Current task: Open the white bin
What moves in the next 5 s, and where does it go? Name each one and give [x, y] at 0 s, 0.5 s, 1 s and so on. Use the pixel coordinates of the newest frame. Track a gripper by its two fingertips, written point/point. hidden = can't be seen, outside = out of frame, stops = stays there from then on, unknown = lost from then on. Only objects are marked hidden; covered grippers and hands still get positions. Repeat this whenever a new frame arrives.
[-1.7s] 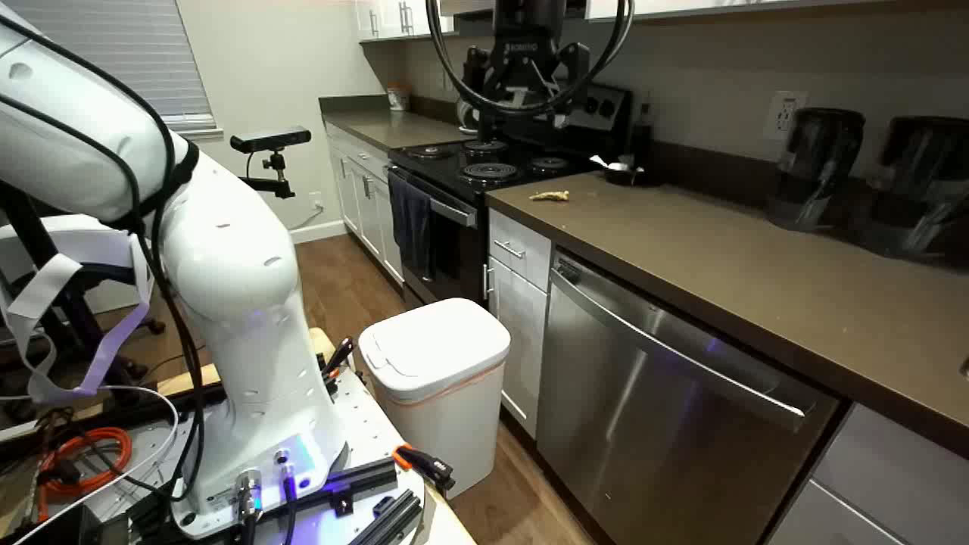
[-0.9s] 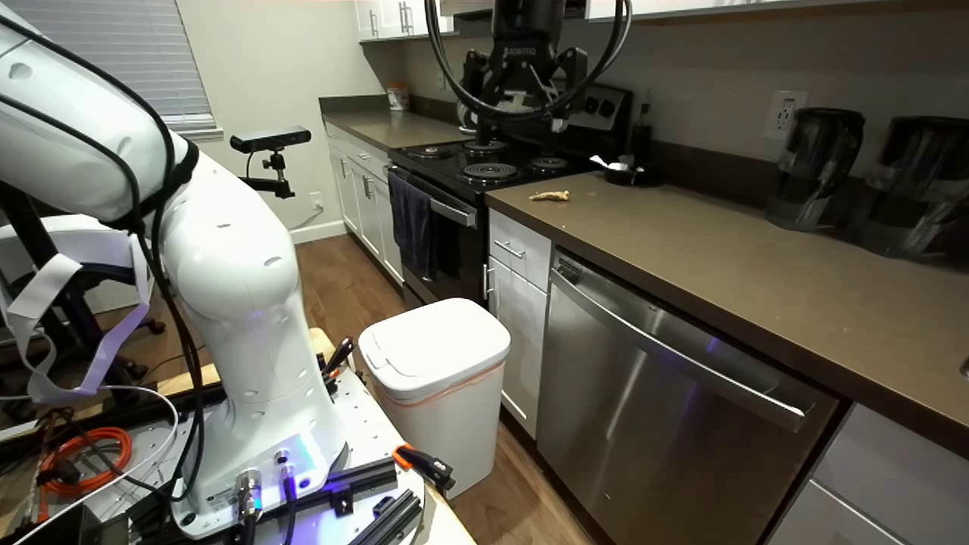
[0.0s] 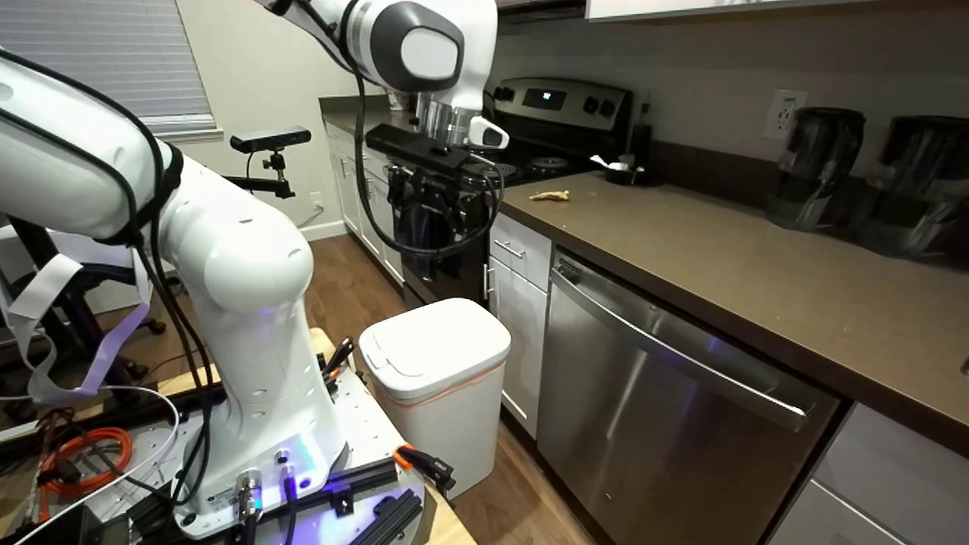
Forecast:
gripper: [450, 252]/[406, 233] [438, 278]/[399, 263] [415, 311]/[380, 293] [418, 315]/[385, 297] [413, 315]/[380, 297] [418, 302]/[384, 290] [382, 307]/[363, 301] [340, 333]/[325, 329] [333, 343]/[307, 335] [342, 348]/[308, 338] [362, 355]/[328, 345]

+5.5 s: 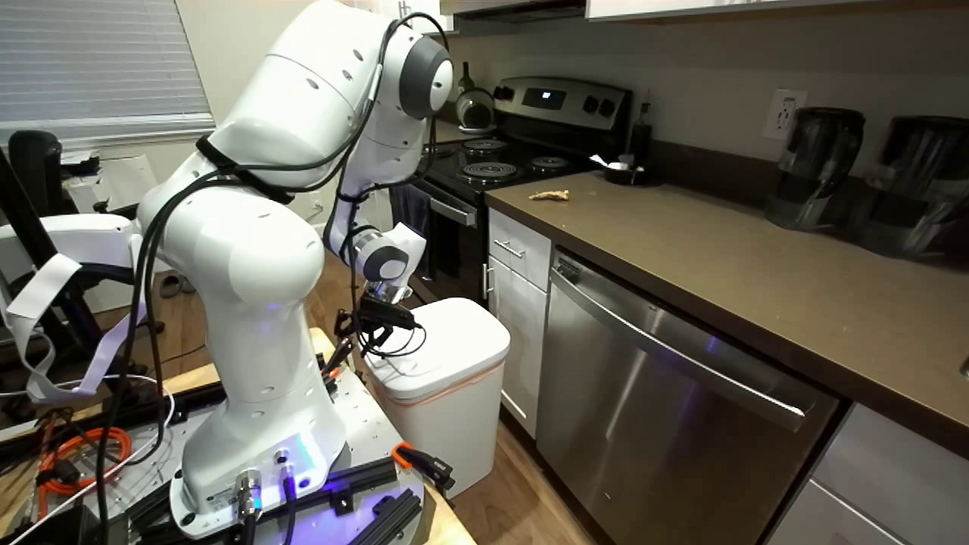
gripper: [361, 355]/[338, 349] [358, 346]/[352, 345] [359, 346]/[357, 346] [358, 348]/[356, 348] [359, 355]/[357, 355] [372, 349]/[370, 349] [379, 348]/[377, 348] [377, 351]/[376, 351] [374, 352]/[372, 352] [366, 359]/[364, 359] [361, 368]/[359, 369]

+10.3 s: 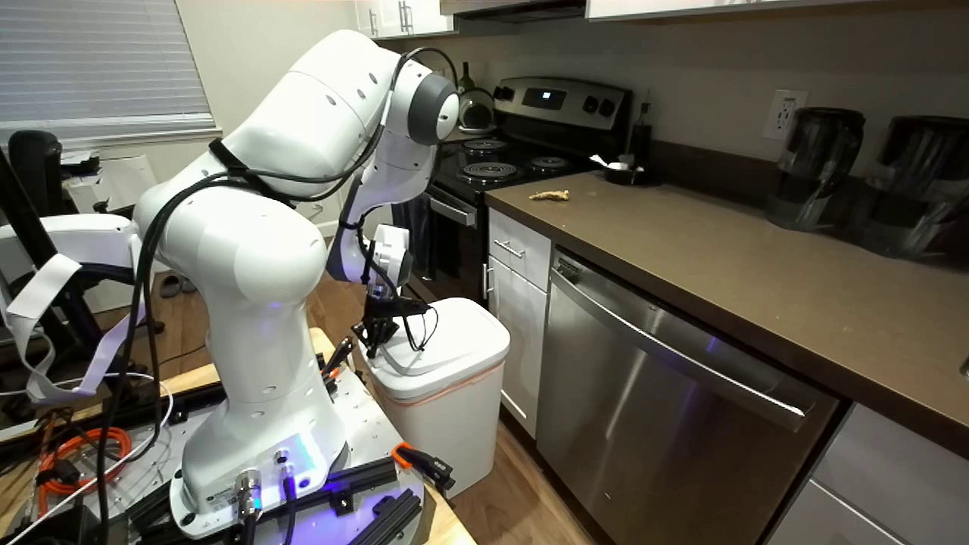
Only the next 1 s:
gripper: [372, 356]/[370, 356] [378, 350]/[377, 350] [387, 322]/[385, 322]

